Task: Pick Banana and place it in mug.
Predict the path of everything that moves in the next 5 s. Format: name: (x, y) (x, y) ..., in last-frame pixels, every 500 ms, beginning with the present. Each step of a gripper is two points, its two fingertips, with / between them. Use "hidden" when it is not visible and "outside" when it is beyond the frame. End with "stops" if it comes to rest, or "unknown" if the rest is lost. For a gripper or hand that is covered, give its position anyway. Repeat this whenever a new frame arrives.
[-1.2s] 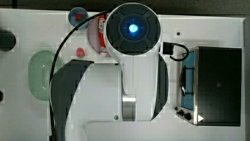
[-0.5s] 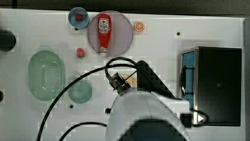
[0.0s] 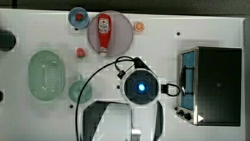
yellow peeled banana: hidden (130, 81) (130, 81) (130, 81) (129, 81) (130, 79) (133, 81) hidden hidden (67, 98) hidden
gripper: (140, 96)/(126, 80) (139, 99)/(124, 88) (145, 88)/(129, 82) (139, 91)/(124, 87) (134, 88)/(125, 85) (134, 85)/(127, 83) (140, 85)/(132, 83) (134, 90)/(124, 88) (94, 96)/(85, 94) (64, 103)/(57, 99) (77, 99)/(68, 94)

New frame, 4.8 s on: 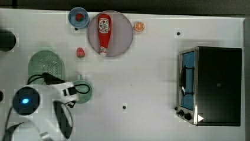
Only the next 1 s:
yellow peeled banana: (66, 97) hidden (83, 92)
gripper: (69, 98)/(62, 94) (83, 101)/(70, 93) (80, 98)/(64, 87)

